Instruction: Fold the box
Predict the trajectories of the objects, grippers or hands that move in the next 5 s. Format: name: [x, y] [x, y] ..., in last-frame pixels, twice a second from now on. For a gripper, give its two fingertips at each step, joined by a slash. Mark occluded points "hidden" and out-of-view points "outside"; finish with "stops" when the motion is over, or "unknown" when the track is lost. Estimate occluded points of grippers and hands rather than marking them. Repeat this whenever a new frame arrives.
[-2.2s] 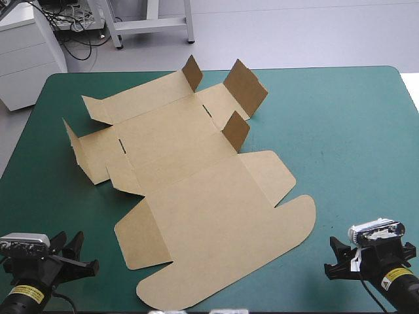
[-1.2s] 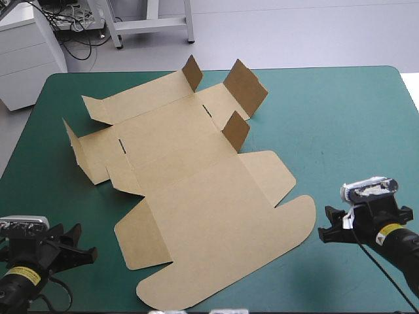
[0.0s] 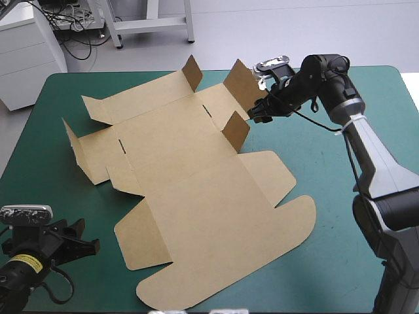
brown cardboard box: [194, 185] [194, 185] [194, 185] [198, 185] [210, 184] [221, 183] [230, 183] [235, 182] stops
left gripper: [65, 219]/[83, 219] [64, 226]/[83, 225] [64, 226]/[83, 226] [64, 227]/[82, 227] [62, 231]/[81, 230] [61, 234]/[79, 233] [57, 237]/[76, 236] [48, 241]/[67, 241] [44, 244]/[63, 244] [57, 229]/[72, 228] [80, 203]/[87, 199]
right gripper: [255, 103]/[266, 101] [235, 106]/[246, 105] [231, 118]/[240, 118] [234, 123]/[239, 125] [236, 123]/[240, 125] [238, 123]/[240, 124] [237, 123]/[238, 125] [238, 124]/[239, 126] [238, 125]/[239, 127] [251, 118]/[256, 118] [274, 104]/[286, 101]

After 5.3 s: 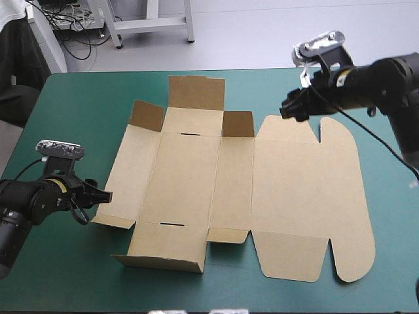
brown cardboard box: [236, 184] [236, 184] [236, 184] [237, 184] [239, 183] [242, 183] [251, 192] [248, 200] [232, 199] [230, 196] [245, 205]
left gripper: [94, 187]/[96, 181] [101, 191]/[105, 183] [108, 194]/[113, 185] [122, 189]/[125, 184] [128, 186]/[131, 183] [132, 185]/[135, 182] [140, 173]/[143, 171] [148, 153]/[150, 152] [156, 140]/[159, 140] [171, 125]/[173, 128] [203, 122]/[203, 125]
right gripper: [288, 96]/[304, 90] [308, 137]/[333, 129] [328, 179]/[361, 167] [341, 205]/[379, 191] [341, 205]/[379, 191] [341, 205]/[379, 191] [341, 205]/[379, 191] [341, 205]/[379, 191] [346, 202]/[384, 190] [350, 201]/[389, 189] [362, 193]/[396, 187]

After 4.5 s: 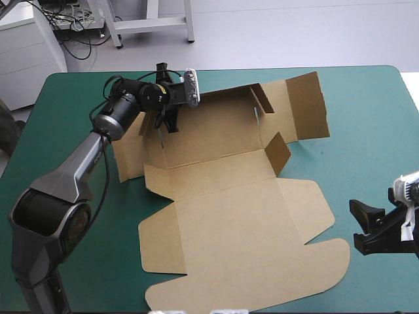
brown cardboard box: [230, 196] [246, 205] [253, 212] [253, 213] [253, 214] [253, 215] [253, 217] [252, 217] [251, 217] [250, 217] [247, 218]
left gripper: [172, 124]/[174, 127] [205, 122]/[206, 125] [219, 128]/[219, 131] [217, 137]/[217, 140] [216, 141]/[216, 144] [216, 143]/[216, 146] stops
right gripper: [350, 201]/[390, 189] [363, 192]/[397, 187] [363, 187]/[388, 186] [366, 175]/[378, 175] [365, 149]/[370, 149] [356, 116]/[360, 116] [347, 90]/[350, 90] [340, 104]/[343, 104] [332, 118]/[335, 118] [325, 133]/[327, 132] [321, 150]/[324, 149]

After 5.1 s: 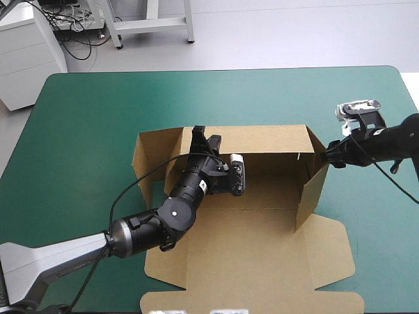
brown cardboard box: [246, 218] [246, 218] [245, 218] [244, 218] [244, 218] [248, 220] [253, 222] [258, 224] [258, 224] [259, 223] [263, 221]
left gripper: [217, 145]/[217, 148] [217, 145]/[217, 148] [216, 145]/[216, 147] [216, 144]/[216, 147] [215, 143]/[215, 146] [227, 142]/[230, 152] [240, 142]/[246, 158] [252, 141]/[261, 165] [166, 107]/[181, 119] [83, 86]/[103, 86] [31, 138]/[45, 138]
right gripper: [320, 154]/[323, 153] [314, 177]/[318, 175] [307, 174]/[312, 172] [300, 170]/[307, 168] [293, 166]/[301, 165] [295, 162]/[302, 161] [297, 158]/[302, 158] [299, 154]/[303, 154] [300, 154]/[303, 154] [301, 153]/[304, 153] [305, 150]/[309, 150]

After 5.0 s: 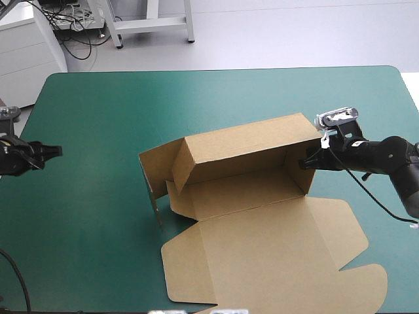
brown cardboard box: [263, 221] [265, 214] [266, 210] [268, 207] [264, 199] [261, 194] [261, 194] [261, 194] [261, 194] stops
left gripper: [26, 143]/[39, 143] [37, 157]/[50, 158] [39, 156]/[52, 157] [39, 156]/[52, 157] [40, 156]/[53, 157] [42, 155]/[55, 156] [44, 153]/[57, 154] [47, 151]/[60, 152] stops
right gripper: [306, 150]/[309, 150] [310, 142]/[313, 142] [311, 129]/[314, 129] [305, 124]/[308, 124] [290, 119]/[294, 119] [286, 106]/[291, 105] [289, 98]/[297, 97] [285, 108]/[297, 107] [283, 119]/[297, 118] [293, 130]/[302, 129] [295, 131]/[301, 130]

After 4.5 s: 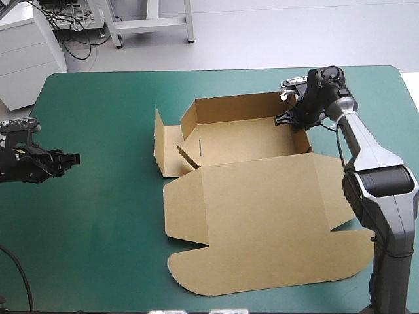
brown cardboard box: [259, 195] [258, 194] [258, 193] [259, 193] [260, 193] [260, 193] [260, 193] [260, 194] [259, 189] [258, 181] [257, 173]
left gripper: [48, 150]/[61, 150] [49, 149]/[62, 150] [51, 148]/[64, 148] [51, 148]/[64, 148] [51, 148]/[64, 148] [51, 148]/[64, 148] [51, 148]/[64, 148] [51, 148]/[64, 148] [55, 147]/[67, 147] [62, 147]/[72, 146] [70, 146]/[76, 145]
right gripper: [293, 130]/[302, 129] [295, 131]/[301, 130] [297, 130]/[302, 129] [294, 124]/[307, 123] [293, 118]/[310, 117] [294, 113]/[311, 112] [292, 124]/[310, 122] [298, 132]/[308, 131] [303, 127]/[308, 126] [304, 118]/[309, 117] [306, 109]/[310, 108]

